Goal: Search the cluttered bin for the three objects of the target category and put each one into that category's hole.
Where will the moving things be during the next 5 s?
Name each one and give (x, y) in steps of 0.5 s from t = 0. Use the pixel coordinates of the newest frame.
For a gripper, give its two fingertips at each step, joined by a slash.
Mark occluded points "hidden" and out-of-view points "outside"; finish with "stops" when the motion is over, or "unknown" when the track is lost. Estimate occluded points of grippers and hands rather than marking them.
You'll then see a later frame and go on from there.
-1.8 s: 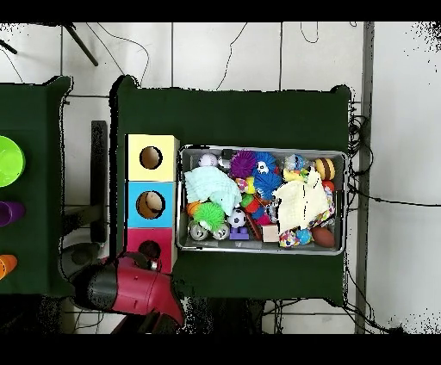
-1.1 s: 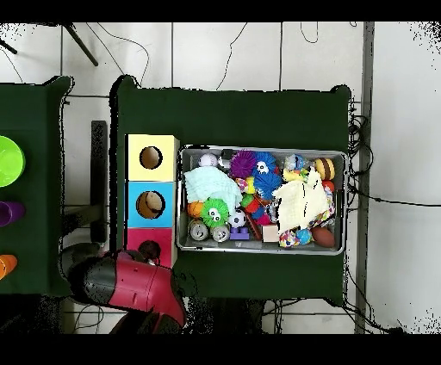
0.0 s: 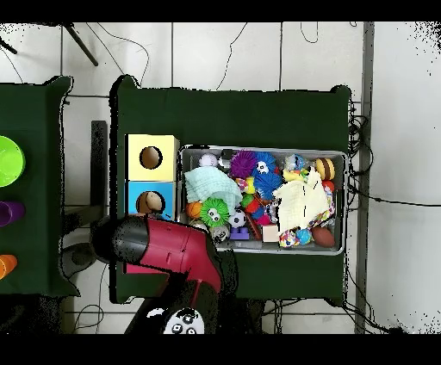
gripper: (171, 225)/(171, 225) (188, 215)/(188, 215) (203, 212)/(203, 212) (220, 201)/(220, 201) (233, 188)/(233, 188) (243, 176)/(243, 176) (244, 166)/(244, 166) (244, 156)/(244, 156) (247, 148)/(247, 148) (256, 139)/(256, 139) (280, 139)/(280, 139)

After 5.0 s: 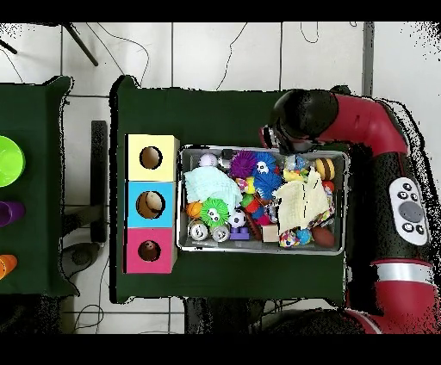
gripper: (282, 140)/(282, 140) (319, 147)/(319, 147) (335, 160)/(335, 160) (325, 169)/(325, 169) (311, 172)/(311, 172) (303, 172)/(303, 172) (299, 171)/(299, 171) (292, 173)/(304, 167) (289, 170)/(302, 164) (285, 165)/(298, 159) (281, 167)/(293, 161)

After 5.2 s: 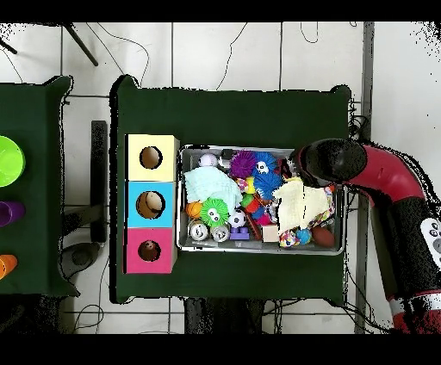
gripper: (282, 167)/(294, 161) (292, 168)/(304, 163) (297, 172)/(309, 167) (299, 172)/(311, 167) (301, 173)/(313, 168) (298, 179)/(310, 174) (295, 185)/(307, 180) (296, 185)/(307, 180) (298, 186)/(309, 181) (290, 188)/(302, 183) (282, 188)/(293, 182)

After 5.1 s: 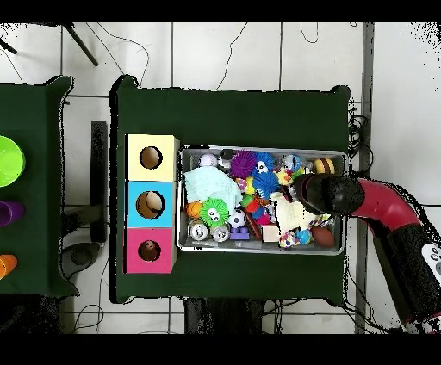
yellow rubber duck: (285, 178) (285, 177) (284, 177) (283, 176) (282, 174) (281, 173) (280, 172) (272, 168) (260, 162) (251, 160) (244, 158)
gripper: (282, 187)/(293, 182) (282, 187)/(293, 181) (283, 185)/(294, 179) (281, 181)/(292, 175) (280, 178)/(287, 175) (280, 176)/(282, 174) (281, 174)/(283, 173) (273, 172)/(275, 170) (263, 165)/(266, 164) (257, 161)/(260, 160) (250, 162)/(253, 160)

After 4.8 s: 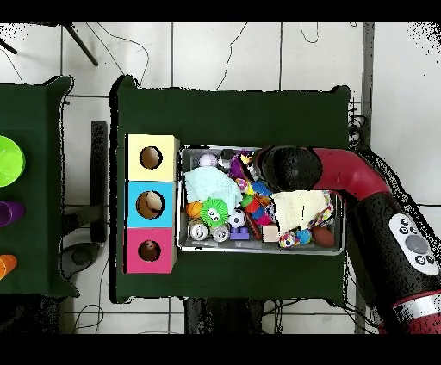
yellow rubber duck: (245, 159) (247, 160) (250, 162) (252, 168) (252, 176) (248, 192) (242, 200) (238, 204) (230, 208) (220, 208) (216, 206)
green spiky ball: hidden hidden hidden hidden hidden (292, 187) (290, 187) (288, 187) (286, 187) (282, 187) (273, 188)
blue spiky ball: (262, 184) (262, 184) (261, 184) (261, 185) hidden (258, 189) (256, 194) (253, 198) (250, 201) (247, 203) (246, 204)
cream cloth: (298, 206) (298, 206) (298, 206) (298, 206) (298, 206) (298, 206) (298, 206) (297, 206) (295, 205) (292, 204) (289, 204)
gripper: (251, 163)/(253, 161) (253, 163)/(255, 161) (257, 166)/(259, 164) (260, 171)/(262, 169) (258, 181)/(261, 180) (255, 197)/(258, 195) (248, 205)/(250, 204) (244, 210)/(247, 208) (234, 214)/(237, 213) (225, 214)/(228, 212) (223, 213)/(226, 211)

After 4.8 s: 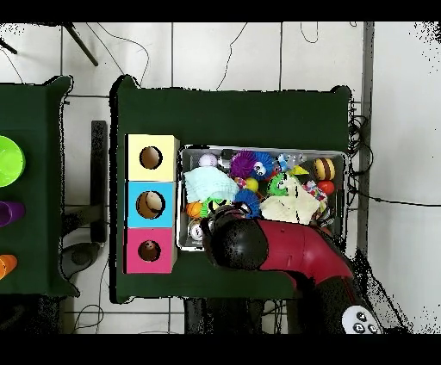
yellow rubber duck: (217, 205) (216, 207) (210, 217) (206, 222) (203, 224) (192, 227) (184, 229) (188, 228) (191, 226) (190, 226) (176, 231)
green spiky ball: (280, 186) (265, 190) (260, 193) (258, 195) (256, 196) (247, 201) (235, 200) (233, 200) (238, 208) (241, 220) (234, 234)
blue spiky ball: (246, 204) (245, 204) (244, 205) (243, 206) (241, 207) (232, 211) (225, 215) (223, 217) (222, 218) (221, 220) (217, 226)
gripper: (223, 213)/(226, 211) (222, 214)/(225, 212) (214, 223)/(217, 222) (208, 227)/(211, 225) (206, 230)/(209, 229) (193, 233)/(196, 232) (184, 236)/(188, 235) (187, 235)/(191, 234) (195, 232)/(199, 231) (191, 233)/(194, 232) (175, 237)/(178, 236)

